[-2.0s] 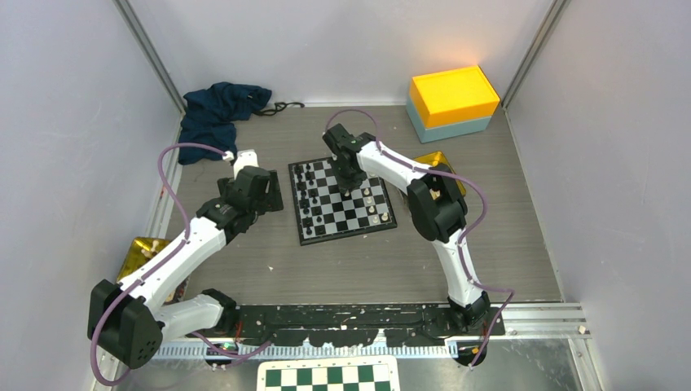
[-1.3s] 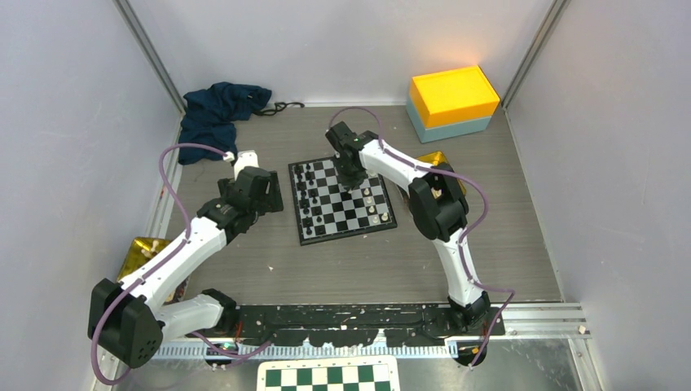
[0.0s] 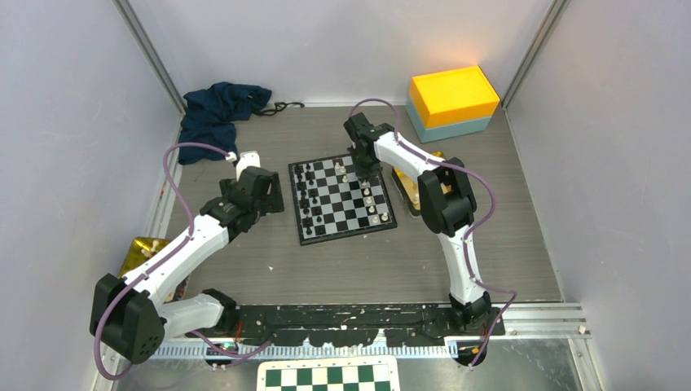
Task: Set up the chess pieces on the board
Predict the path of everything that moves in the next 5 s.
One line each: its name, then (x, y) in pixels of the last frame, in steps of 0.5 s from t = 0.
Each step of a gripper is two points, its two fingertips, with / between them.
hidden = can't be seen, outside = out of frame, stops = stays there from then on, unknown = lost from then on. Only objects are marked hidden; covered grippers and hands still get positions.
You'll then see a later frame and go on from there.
white pawn: (344, 179) (344, 179) (344, 179) (344, 179) (344, 179) (344, 179) (344, 179) (344, 179) (353, 178) (358, 177) (360, 176)
robot's right gripper: (363, 181)/(365, 181) (360, 183)/(368, 181) (357, 176)/(364, 174) (345, 169)/(352, 167) (341, 173)/(349, 171) (341, 176)/(349, 174) (342, 178)/(347, 177) (344, 177)/(346, 177) (352, 176)/(354, 176) (360, 173)/(362, 173) (361, 173)/(363, 172)

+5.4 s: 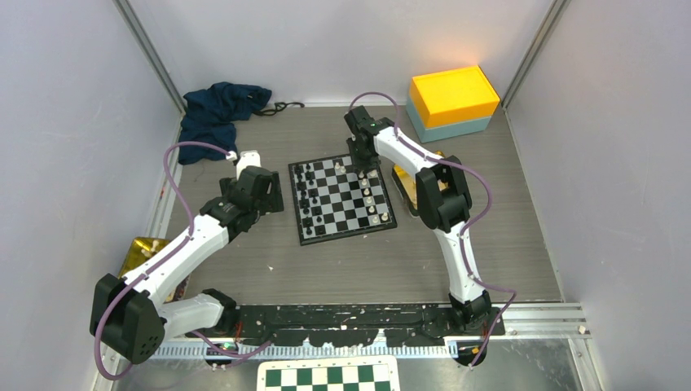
robot's right gripper: (359, 173)/(365, 172) (359, 173)/(365, 172) (349, 164)/(358, 161) (340, 161)/(350, 159) (338, 165)/(348, 163) (337, 166)/(345, 164) (339, 168)/(344, 166) (341, 168)/(343, 167) (342, 167)/(344, 167) (345, 166)/(347, 166) (355, 163)/(357, 163)

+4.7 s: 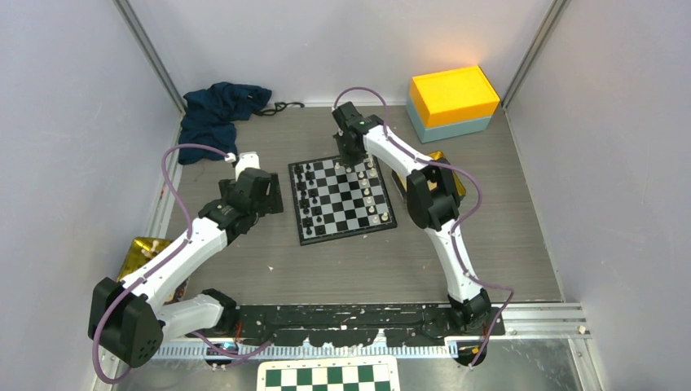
robot's right gripper: (348, 166)/(350, 166) (358, 162)/(360, 162) (359, 162)/(361, 161) (359, 162)/(360, 162) (357, 164)/(359, 163) (356, 167)/(363, 165) (353, 165)/(361, 163) (341, 159)/(349, 157) (334, 158)/(345, 155) (331, 162)/(342, 159) (330, 164)/(339, 161)

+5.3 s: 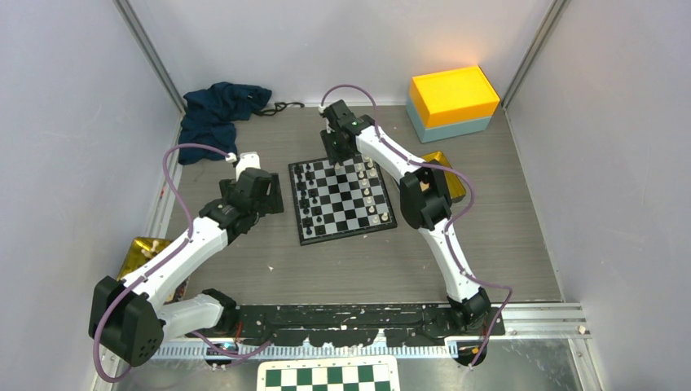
white pawn: (337, 164) (337, 164) (337, 164) (337, 164) (341, 163) (350, 160) (355, 157) stops
robot's right gripper: (330, 164)/(338, 162) (331, 164)/(337, 162) (333, 164)/(335, 163) (334, 162)/(336, 162) (340, 161)/(342, 160) (348, 157)/(350, 156) (354, 151)/(356, 151) (355, 153)/(356, 153) stops

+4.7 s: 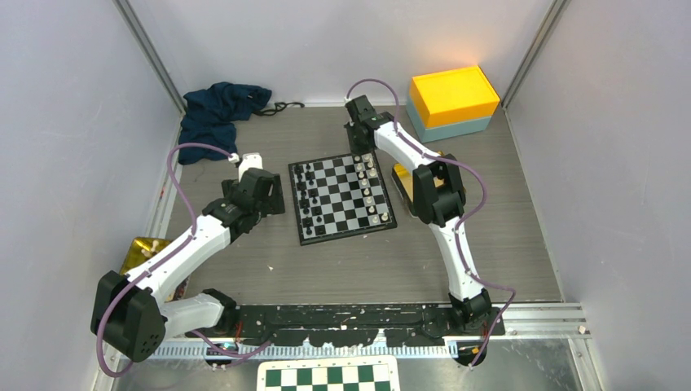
robot's right gripper: (355, 155)/(357, 155) (354, 158)/(360, 157) (353, 156)/(360, 155) (354, 142)/(363, 140) (394, 149)/(409, 148) (412, 172)/(426, 174) stops

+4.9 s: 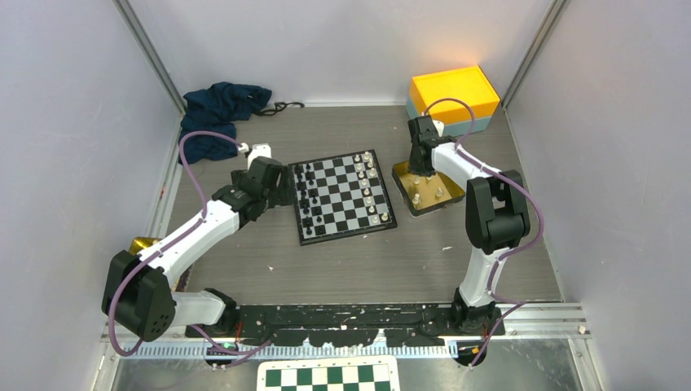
tall white chess piece: (417, 179) (417, 179) (417, 178) (418, 174) (400, 171) (382, 169) (378, 174) (375, 178) stops
robot's right gripper: (416, 173)/(421, 174) (417, 173)/(419, 174) (418, 173)/(420, 173) (420, 168)/(422, 168) (404, 156)/(406, 156) (382, 164)/(385, 164) (378, 170)/(380, 170) (375, 172)/(377, 173) stops

